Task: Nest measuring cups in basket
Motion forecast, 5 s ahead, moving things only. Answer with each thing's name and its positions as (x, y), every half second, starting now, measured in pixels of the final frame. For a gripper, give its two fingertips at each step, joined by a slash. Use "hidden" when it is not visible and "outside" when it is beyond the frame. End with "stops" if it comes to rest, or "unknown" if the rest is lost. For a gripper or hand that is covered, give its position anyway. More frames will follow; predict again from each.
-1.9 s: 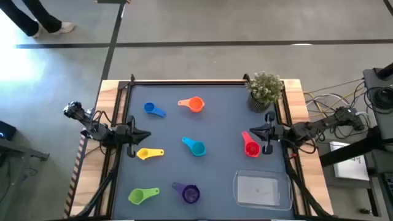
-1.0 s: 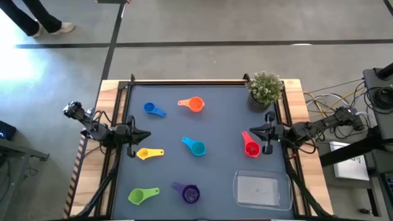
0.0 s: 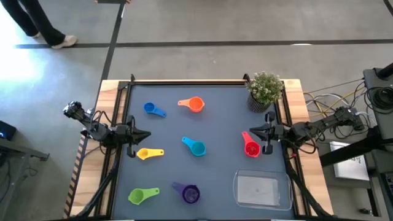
robot's left gripper: (151, 134)/(151, 134) (151, 134)/(151, 134) (151, 134)/(151, 134) (151, 134)/(151, 134) (151, 134)/(151, 134) (151, 134)/(151, 134) (151, 134)/(151, 134) (151, 134)/(151, 134) (151, 134)/(151, 134) (151, 134)/(151, 134) (143, 119)/(143, 119)

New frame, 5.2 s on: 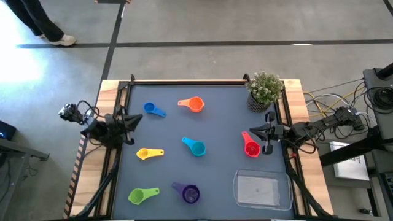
orange measuring cup: (192, 104) (192, 104) (192, 104) (192, 104) (192, 104) (192, 105) (192, 107) (190, 122) (188, 140) (186, 157) (187, 170)
robot's left gripper: (143, 116)/(143, 116) (161, 122)/(161, 122) (182, 110)/(182, 111) (188, 102)/(189, 110) (184, 100)/(186, 109) (183, 99)/(185, 109) (185, 102)/(186, 105) (185, 104)/(185, 104) (181, 122)/(181, 122) (176, 151)/(176, 151) (181, 172)/(181, 172)

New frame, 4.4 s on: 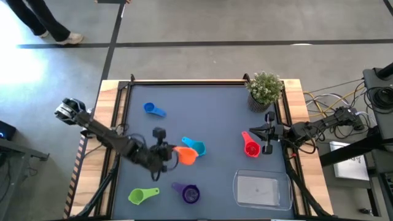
orange measuring cup: (185, 155) (187, 167) (188, 180) (189, 190) stops
robot's left gripper: (176, 147)/(176, 147) (179, 168)/(179, 168) (183, 176)/(183, 176) (182, 178)/(181, 180) (179, 178)/(177, 186) (182, 182)/(180, 190) (186, 187)/(185, 194) (185, 187)/(184, 192) (188, 189)/(187, 194) (181, 177)/(180, 182) (178, 154)/(179, 159)

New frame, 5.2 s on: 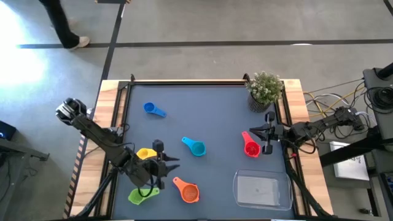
red measuring cup: (251, 145) (251, 145) (251, 145) (251, 145) (251, 145) (251, 145) (251, 145) (251, 145) (247, 146) (228, 151) (205, 166)
robot's left gripper: (180, 160)/(180, 164) (181, 150)/(181, 150) (178, 147)/(178, 147) (181, 157)/(180, 159) (184, 160)/(182, 164) (173, 155)/(172, 159) (172, 154)/(171, 158) (173, 155)/(172, 159) (173, 155)/(172, 159) (173, 155)/(171, 159) (172, 151)/(171, 155)
robot's right gripper: (248, 131)/(248, 131) (248, 131)/(248, 131) (251, 127)/(251, 127) (252, 125)/(252, 125) (243, 129)/(243, 128) (246, 144)/(247, 143) (252, 147)/(255, 143) (255, 147)/(259, 143) (255, 146)/(255, 145) (241, 139)/(241, 139) (207, 161)/(207, 161)

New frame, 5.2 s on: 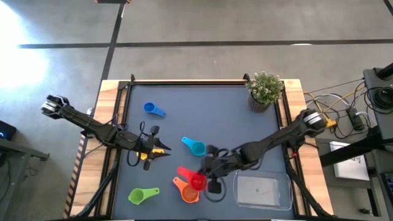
red measuring cup: (193, 179) (187, 190) stops
robot's left gripper: (171, 150)/(170, 154) (170, 150)/(170, 154) (170, 150)/(170, 154) (170, 150)/(169, 154) (171, 149)/(170, 152) (173, 142)/(173, 146) (172, 145)/(172, 148) stops
robot's right gripper: (197, 173)/(197, 173) (191, 185)/(191, 185) (190, 187)/(190, 184) (192, 171)/(192, 166) (194, 169)/(194, 165) (189, 168)/(189, 165) (189, 162)/(189, 160) (194, 157)/(195, 153) (196, 154)/(197, 151) stops

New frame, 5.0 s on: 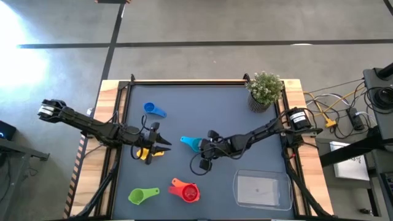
teal measuring cup: (194, 144) (195, 143) (190, 159) (185, 179) (185, 187) (184, 191) stops
robot's left gripper: (172, 145)/(171, 149) (172, 145)/(171, 149) (170, 146)/(169, 149) (168, 145)/(167, 149) (168, 145)/(167, 149) (168, 145)/(167, 149) (162, 155)/(161, 159) (151, 177)/(150, 181) (152, 187)/(151, 196) (152, 186)/(151, 197) (151, 193)/(150, 197)
robot's right gripper: (196, 151)/(197, 149) (198, 149)/(198, 149) (191, 166)/(191, 166) (190, 190)/(190, 190) (191, 197)/(191, 197) (192, 200)/(191, 195) (195, 188)/(194, 184) (205, 174)/(204, 171) stops

